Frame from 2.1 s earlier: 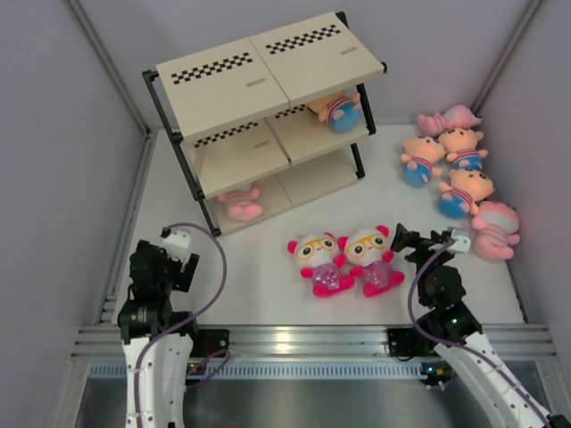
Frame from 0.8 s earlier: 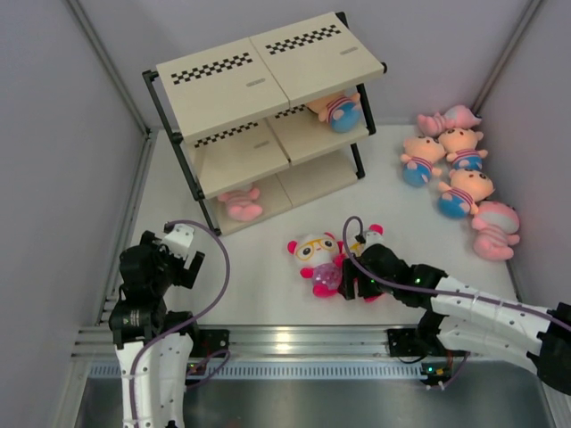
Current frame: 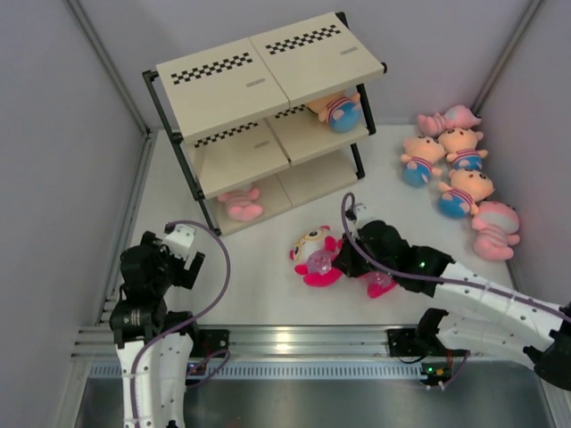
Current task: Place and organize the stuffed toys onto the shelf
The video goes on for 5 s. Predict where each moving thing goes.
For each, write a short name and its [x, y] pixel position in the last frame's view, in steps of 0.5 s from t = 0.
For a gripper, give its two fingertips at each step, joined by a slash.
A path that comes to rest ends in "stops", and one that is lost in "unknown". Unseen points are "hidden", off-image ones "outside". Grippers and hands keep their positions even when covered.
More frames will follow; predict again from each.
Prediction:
pink panda plush with yellow glasses: [317, 256] [291, 133] [310, 54] [311, 36] stops
pink panda plush with yellow glasses: [372, 259] [372, 259] [372, 259] [372, 259] [372, 259] [372, 259] [370, 260] [335, 238] [291, 213] [286, 207] [282, 201]
robot's left gripper: [160, 249]/[193, 262] [160, 250]/[193, 263] [160, 250]/[193, 263] [162, 250]/[194, 264] [165, 243]/[196, 258] [170, 246]/[198, 264] [171, 248]/[197, 271] [178, 227]/[204, 254] [190, 216]/[220, 254] [156, 188]/[192, 215] [136, 170]/[169, 188]
robot's right gripper: [334, 262]/[335, 261] [333, 163]/[334, 162] [336, 63]/[337, 63] [332, 57]/[333, 57] [337, 57]/[369, 48] [384, 191]/[418, 190] [368, 251]/[378, 251] [347, 228]/[348, 229] [298, 208]/[299, 209] [280, 198]/[280, 199] [287, 196]/[288, 197]

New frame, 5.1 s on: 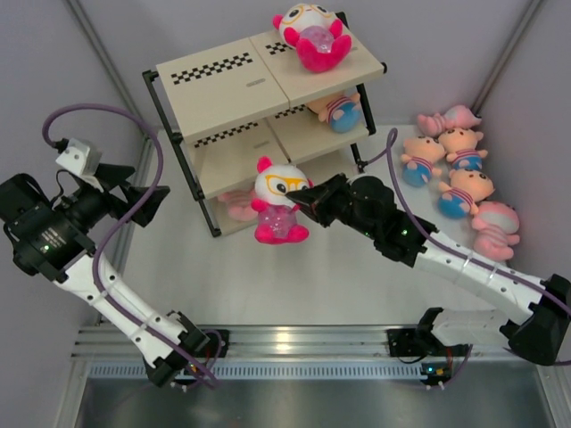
pink panda plush with yellow glasses: [281, 201] [289, 203] [296, 204] [301, 204] [292, 193] [263, 130] [242, 72] [225, 62] [219, 61] stops
robot's left gripper: [135, 167]/[168, 186] [119, 154]/[152, 170] [129, 155]/[158, 168] [172, 163]/[197, 183] [196, 156]/[217, 182] [194, 158]/[216, 185] [193, 166]/[215, 194] [194, 171]/[216, 198] [198, 206]/[218, 232] [193, 253]/[215, 275] [174, 251]/[203, 268]
robot's right gripper: [288, 196]/[289, 197] [296, 197]/[296, 198] [303, 201]/[303, 201] [309, 198]/[310, 199] [306, 196]/[307, 197] [268, 125]/[269, 125] [253, 47]/[254, 47] [228, 55]/[249, 60] [257, 63]/[286, 63] [428, 129]/[461, 143] [424, 164]/[438, 176]

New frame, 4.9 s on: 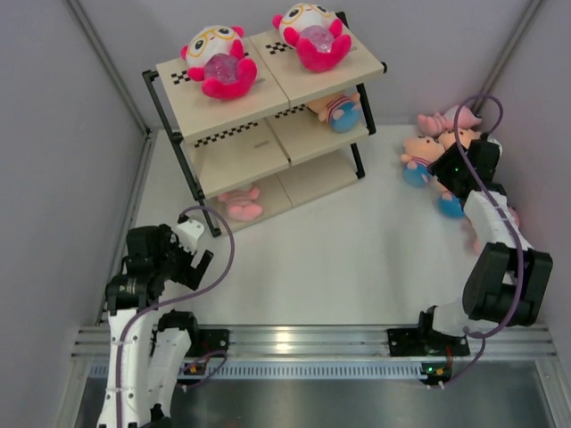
boy plush with blue shorts: [421, 160] [422, 162] [411, 160] [361, 159] [304, 156] [288, 134] [289, 132] [292, 128] [294, 122] stops
robot's left gripper: [176, 252]/[204, 270] [169, 254]/[199, 268] [168, 253]/[198, 266] [166, 252]/[197, 266] stops
robot's right gripper: [429, 167]/[443, 178] [416, 166]/[429, 180] [424, 170]/[425, 170] [369, 192]/[370, 192] [317, 166]/[318, 166] [298, 138]/[313, 135] [304, 139]/[330, 135] [313, 135]/[315, 135] [312, 128]/[315, 128] [316, 127]/[346, 129] [436, 182]/[459, 202]

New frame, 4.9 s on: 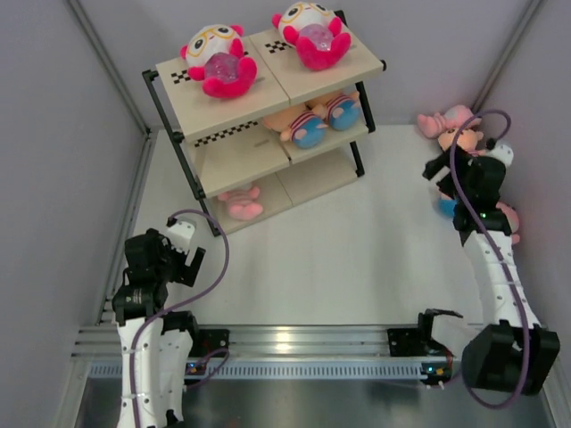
boy plush with blue shorts: [465, 193] [465, 193] [462, 190] [436, 182] [343, 200] [277, 190] [250, 152] [240, 148] stops
robot's left gripper: [163, 253]/[194, 265] [163, 253]/[194, 265] [163, 253]/[194, 265] [162, 253]/[193, 265] [161, 252]/[193, 264] [161, 252]/[193, 264] [162, 250]/[194, 262] [143, 200]/[182, 211] [159, 219]/[195, 232] [169, 189]/[197, 203] [230, 209]/[245, 235]
robot's right gripper: [429, 164]/[455, 181] [452, 199]/[464, 224] [459, 200]/[462, 209] [441, 188]/[442, 188] [359, 220]/[360, 220] [293, 202]/[294, 201] [268, 167]/[269, 167] [248, 155]/[267, 156] [269, 144]/[293, 144] [300, 176]/[323, 162] [314, 184]/[339, 168]

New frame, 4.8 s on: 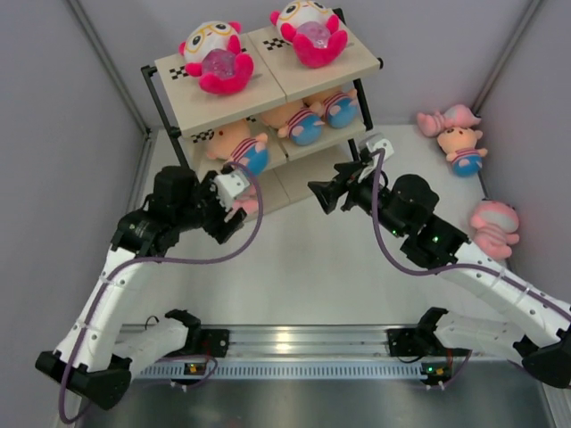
boy plush with blue shorts: [237, 146] [237, 146] [237, 146] [237, 146] [237, 146] [238, 143] [249, 134] stops
robot's left gripper: [223, 200]/[240, 223] [238, 169]/[256, 199] [257, 155]/[269, 184] [247, 146]/[259, 175] [259, 159]/[262, 170] [257, 159]/[257, 159] [264, 153]/[264, 153] [272, 146]/[272, 146] [268, 132]/[270, 156] [257, 153]/[267, 184] [249, 179]/[259, 211]
robot's right gripper: [310, 181]/[335, 165] [319, 184]/[345, 169] [318, 189]/[344, 175] [319, 191]/[344, 177] [323, 192]/[349, 177] [326, 191]/[353, 176] [332, 188]/[361, 175] [369, 178]/[402, 173] [414, 166]/[446, 176] [464, 149]/[479, 168] [464, 140]/[484, 152]

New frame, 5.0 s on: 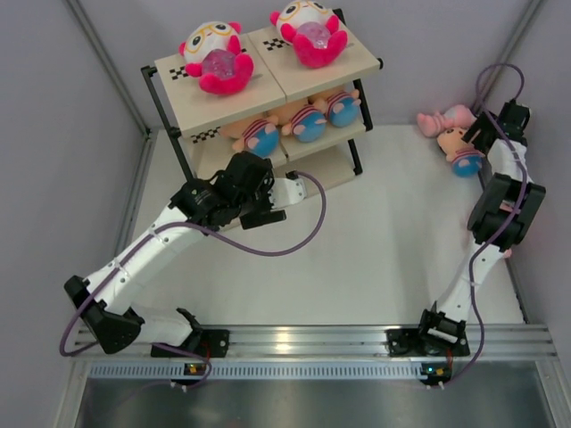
boy plush with blue shorts: [462, 151] [458, 153] [442, 159] [388, 178] [319, 201] [313, 199] [302, 194] [215, 155] [213, 161] [214, 150] [211, 144]
robot's left gripper: [249, 179]/[259, 211] [258, 175]/[266, 208] [268, 180]/[272, 212] [318, 203]/[312, 243] [332, 216]/[321, 250] [324, 216]/[316, 234] [310, 214]/[310, 215] [231, 174]/[231, 174] [230, 175]/[230, 175] [224, 160]/[224, 160] [223, 153]/[223, 154]
robot's right gripper: [464, 140]/[484, 152] [455, 140]/[471, 144] [454, 153]/[454, 153] [381, 167]/[382, 168] [328, 191]/[329, 192] [324, 190]/[325, 191] [328, 182]/[341, 199] [357, 176]/[377, 188] [353, 178]/[374, 190] [361, 177]/[382, 187] [364, 178]/[386, 189]

